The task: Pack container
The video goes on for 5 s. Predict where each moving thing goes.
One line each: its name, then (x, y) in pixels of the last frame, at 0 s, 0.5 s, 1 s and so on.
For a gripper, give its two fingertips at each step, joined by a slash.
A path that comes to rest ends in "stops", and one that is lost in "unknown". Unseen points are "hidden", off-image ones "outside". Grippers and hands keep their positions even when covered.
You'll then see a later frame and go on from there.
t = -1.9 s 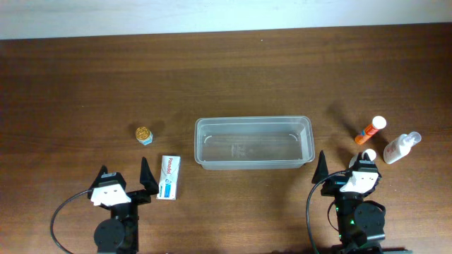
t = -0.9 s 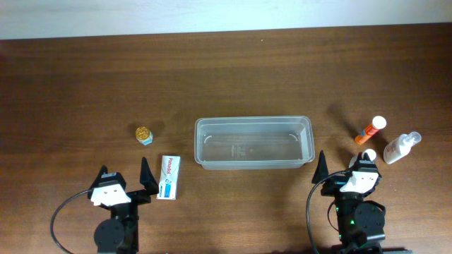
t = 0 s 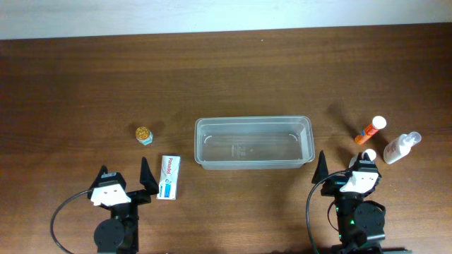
dark bottle with white cap: (362, 160) (362, 160) (362, 160) (362, 160) (362, 160) (362, 160) (359, 158) (345, 145) (332, 133) (310, 130) (301, 136)
robot's left gripper: (106, 166)/(143, 159) (108, 167)/(145, 160) (98, 167)/(138, 159) (116, 158)/(154, 153) (122, 160)/(159, 155) stops
robot's right gripper: (323, 152)/(360, 155) (318, 155)/(354, 156) (330, 151)/(370, 153) (351, 147)/(387, 165) (352, 150)/(383, 168) (356, 155)/(370, 163) (360, 151)/(369, 156) (362, 152)/(367, 155) (348, 134)/(355, 136) (302, 123)/(308, 123) (295, 126)/(303, 126)

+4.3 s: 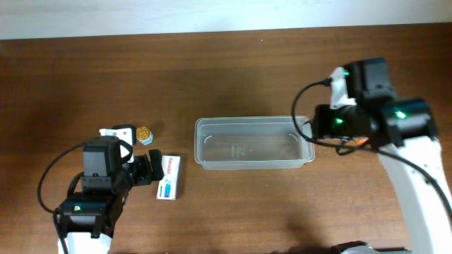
dark bottle with white cap: (314, 128) (304, 134) stops
orange tube with white cap: (370, 131) hidden hidden (370, 131) (370, 131) (368, 131) (337, 135) (321, 143) (307, 151) stops
robot's right gripper: (313, 122)/(319, 122) (295, 126)/(300, 126) (296, 124)/(313, 124) (368, 112)/(391, 123) (364, 125)/(376, 130) (368, 130)/(371, 132) (335, 134)/(340, 134) (307, 151)/(311, 151) (301, 150)/(317, 149) (406, 108)/(433, 125) (396, 132)/(417, 148)

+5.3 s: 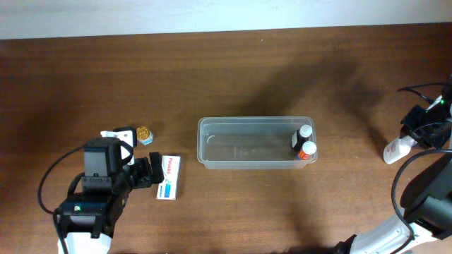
white bottle with clear cap: (400, 147) (387, 139) (309, 109) (296, 127) (288, 136) (284, 137) stops
white Panadol box: (169, 177) (169, 177) (169, 177) (169, 177) (169, 177) (169, 177) (169, 177) (165, 180) (188, 128) (224, 141) (241, 152)
robot's left gripper: (123, 163)/(160, 158) (123, 163)/(159, 158) (123, 163)/(160, 158) (123, 164)/(159, 159) (123, 164)/(159, 159) (130, 164)/(165, 159) (150, 179)/(181, 175) (160, 181)/(173, 179) (172, 122)/(186, 124) (236, 135)/(244, 145) (187, 108)/(219, 128)
robot's right gripper: (401, 137)/(409, 144) (392, 126)/(397, 130) (307, 109)/(314, 109) (291, 131)/(297, 131) (289, 129)/(305, 129) (356, 111)/(387, 122) (357, 129)/(384, 143) stops

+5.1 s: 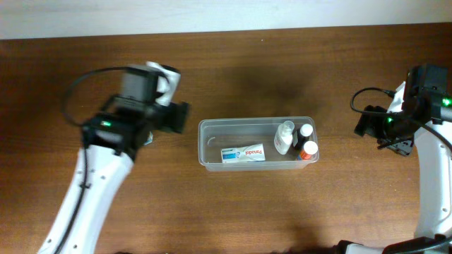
clear plastic container: (258, 144) (258, 144) (258, 144) (258, 144) (258, 144) (258, 144) (252, 144) stops
dark bottle with white cap: (303, 136) (303, 136) (303, 136) (303, 136) (303, 136) (302, 136) (296, 137) stops
orange tube with white cap: (308, 151) (308, 151) (308, 151) (308, 151) (308, 151) (307, 151) (301, 152) stops
small jar with gold lid: (144, 135) (144, 135) (144, 135) (143, 135) hidden hidden (215, 143) stops
robot's left gripper: (143, 100)/(181, 110) (136, 139)/(166, 133) (137, 143)/(157, 140) (142, 143)/(152, 141) (204, 126)/(217, 130) (213, 142)/(225, 147) (189, 109)/(225, 120) (110, 107)/(149, 99) (103, 171)/(146, 167) (103, 204)/(145, 200) (103, 204)/(145, 201)
robot's right gripper: (357, 129)/(384, 142) (357, 129)/(384, 142) (356, 129)/(384, 142) (356, 129)/(384, 142) (356, 129)/(383, 142) (356, 129)/(383, 142) (352, 127)/(379, 138) (316, 111)/(352, 113) (345, 166)/(388, 168) (344, 194)/(387, 197) (323, 152)/(360, 151)

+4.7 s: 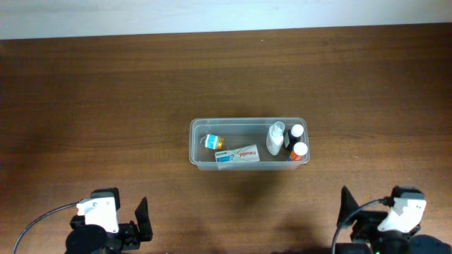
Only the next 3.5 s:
robot's left gripper: (103, 204)/(145, 200) (103, 205)/(145, 201) (103, 205)/(145, 201) (102, 205)/(144, 201) (110, 164)/(150, 162) (116, 163)/(154, 162) stops
robot's right gripper: (344, 185)/(387, 187) (314, 154)/(350, 150) (312, 158)/(348, 153) (312, 158)/(348, 153) (312, 158)/(348, 153) (312, 158)/(348, 153) (314, 156)/(351, 151) (315, 156)/(352, 150)

